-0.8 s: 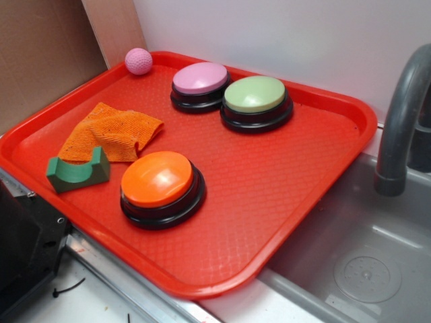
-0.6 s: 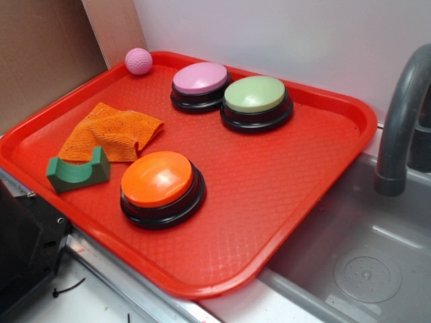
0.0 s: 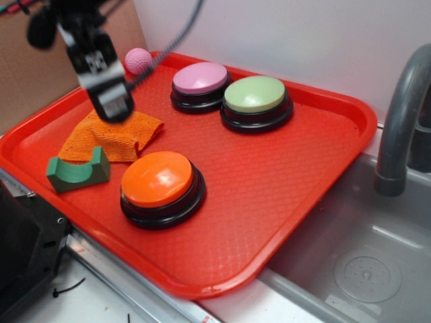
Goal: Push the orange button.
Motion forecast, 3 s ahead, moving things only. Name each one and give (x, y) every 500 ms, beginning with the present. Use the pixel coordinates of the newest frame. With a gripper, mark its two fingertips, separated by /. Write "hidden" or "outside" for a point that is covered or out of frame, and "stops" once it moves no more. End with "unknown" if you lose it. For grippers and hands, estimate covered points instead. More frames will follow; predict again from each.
robot's right gripper: (107, 75)/(124, 106) (134, 161)/(133, 201) (135, 160)/(133, 201) (151, 178)/(155, 223) (153, 171)/(158, 214) (147, 140)/(151, 181) (141, 120)/(143, 159)

